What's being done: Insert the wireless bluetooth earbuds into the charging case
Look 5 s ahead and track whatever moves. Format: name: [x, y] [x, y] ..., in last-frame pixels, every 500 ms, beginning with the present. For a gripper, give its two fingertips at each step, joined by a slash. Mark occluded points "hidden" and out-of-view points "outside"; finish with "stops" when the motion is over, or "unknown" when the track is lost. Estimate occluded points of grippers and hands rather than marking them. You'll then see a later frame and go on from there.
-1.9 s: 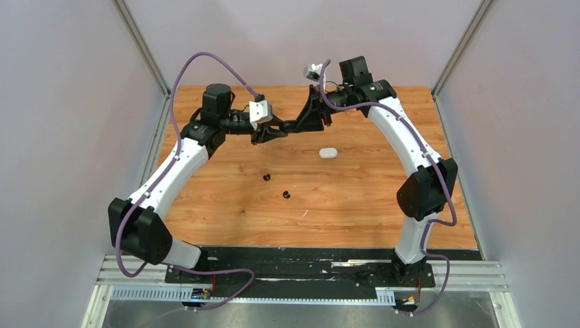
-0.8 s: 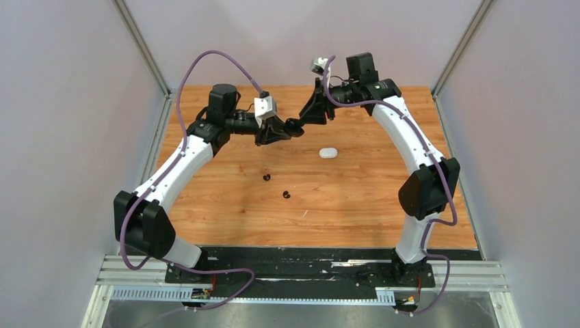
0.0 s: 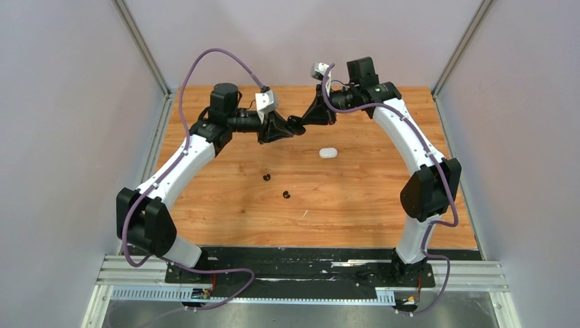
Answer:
black charging case: [296, 125] [294, 135] [293, 142] [290, 148] [289, 148] [289, 148] [288, 147] [289, 147] [289, 147] [285, 146] [276, 134]
robot's left gripper: [293, 128]/[294, 134] [279, 121]/[287, 138] [280, 112]/[288, 121] [285, 121]/[291, 128] [287, 133]/[292, 138] [286, 137]/[290, 141] [287, 137]/[290, 140] [288, 139]/[289, 140] [288, 139]/[289, 140] [285, 139]/[285, 140] [276, 124]/[276, 125]
robot's right gripper: [301, 123]/[301, 121] [300, 130]/[301, 128] [299, 136]/[299, 134] [296, 142]/[296, 140] [295, 143]/[295, 141] [294, 140]/[294, 138] [293, 140]/[293, 139] [293, 141]/[293, 139] [294, 141]/[294, 139] [298, 139]/[298, 133] [317, 125]/[320, 120]

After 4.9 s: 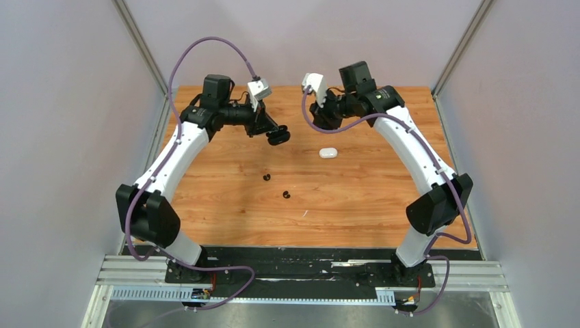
black charging case: [278, 135] [261, 123] [253, 138] [245, 142] [238, 143] [232, 144] stops
robot's left gripper: [278, 127]/[278, 128] [260, 116]/[260, 117] [253, 132]/[253, 133] [240, 130]/[241, 131] [231, 132]/[232, 133] [228, 136]/[229, 137] stops
robot's right gripper: [314, 126]/[316, 121] [315, 137]/[318, 134] [302, 163]/[303, 160] [291, 195]/[292, 194] [286, 198]/[287, 197] [282, 196]/[284, 194] [280, 196]/[284, 192] stops

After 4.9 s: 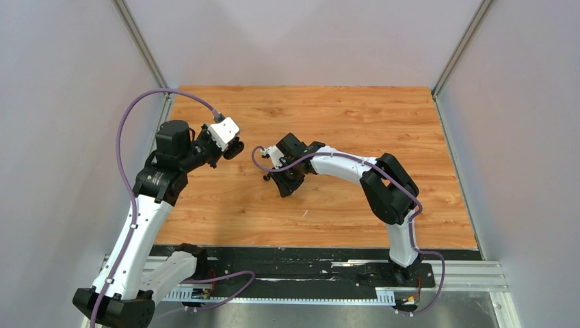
black charging case: [233, 149] [233, 149] [234, 149] [248, 144] [273, 138] [286, 139] [287, 143] stops
black earbud: [286, 194] [289, 191] [292, 189] [300, 162] [304, 141] hidden hidden hidden hidden hidden hidden
robot's left gripper: [230, 140]/[230, 141] [230, 140]/[231, 141] [230, 140]/[231, 141] [245, 142]/[246, 143] [279, 130]/[279, 131] [288, 134]/[288, 135] [289, 135]/[289, 136] [289, 138]/[289, 139] stops
robot's right gripper: [283, 195]/[287, 191] [286, 192]/[289, 188] [289, 189]/[289, 188] [307, 155]/[307, 154] [308, 140]/[308, 139] [298, 145]/[298, 144] [292, 147]/[292, 146] stops

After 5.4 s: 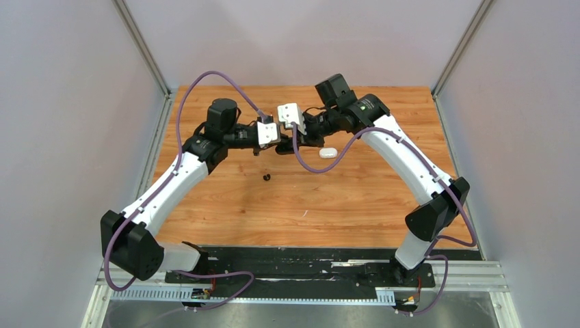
robot's right gripper: [292, 147]/[291, 146] [292, 147]/[292, 146] [293, 149]/[293, 148] [294, 151]/[294, 149] [293, 156]/[293, 155] [293, 155]/[292, 148] [299, 154]/[299, 138] [302, 148]/[306, 136] [296, 140]/[297, 132] [293, 140]/[293, 135] [292, 140]/[291, 138]

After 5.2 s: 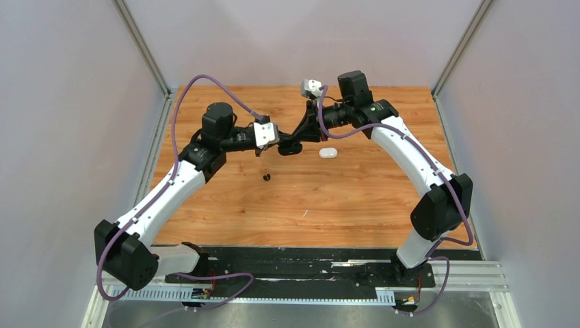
black charging case: [290, 147] [289, 146] [299, 149] [310, 148] [315, 146] [315, 144] [314, 143] [316, 142] [316, 141] [318, 141] [323, 139]
robot's left gripper: [291, 137]/[291, 137] [291, 136]/[291, 136] [266, 109]/[277, 129] [262, 155]/[266, 167] [269, 174]/[271, 184] [266, 180]/[266, 195] [266, 177]/[266, 188] [267, 176]/[267, 182] [266, 176]/[266, 179] [269, 169]/[269, 169] [271, 165]/[274, 168]
robot's right gripper: [291, 140]/[291, 137] [291, 139]/[291, 137] [300, 144]/[300, 142] [314, 142]/[315, 140] [319, 142]/[319, 140] [319, 139]/[320, 137] [319, 139]/[320, 136] [320, 137]/[321, 135] stops

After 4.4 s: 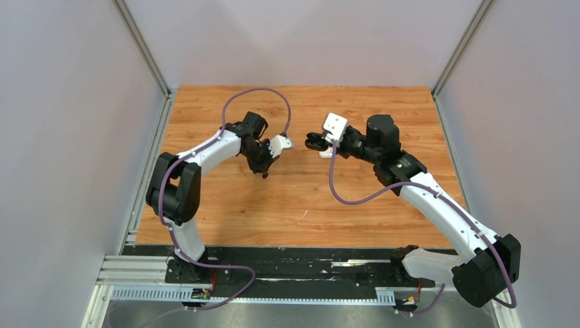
black charging case: [316, 141] [321, 139] [327, 138] [329, 138] [329, 139] [331, 139] [330, 140] [329, 140] [331, 138] stops
black earbud: [265, 176] [266, 178] [267, 179] [267, 179] [267, 179] [267, 180] [266, 180] hidden [272, 177] [278, 178] [281, 184]
robot's left gripper: [267, 173]/[267, 173] [268, 176]/[269, 177] [269, 171]/[267, 177] [273, 178]/[267, 183] [272, 176]/[267, 179] [271, 177]/[265, 180] [268, 183]/[264, 186] [267, 183]/[264, 185] [276, 170]/[276, 172] [284, 179]/[285, 180] [284, 180]/[287, 182]
robot's right gripper: [321, 137]/[322, 135] [323, 136]/[324, 134] [332, 134]/[334, 132] [335, 134]/[336, 132] [335, 135]/[337, 133] [336, 135]/[338, 132] [336, 135]/[337, 133] [335, 135]/[336, 133] [336, 135]/[338, 133] [338, 130]/[340, 128] [337, 129]/[339, 128]

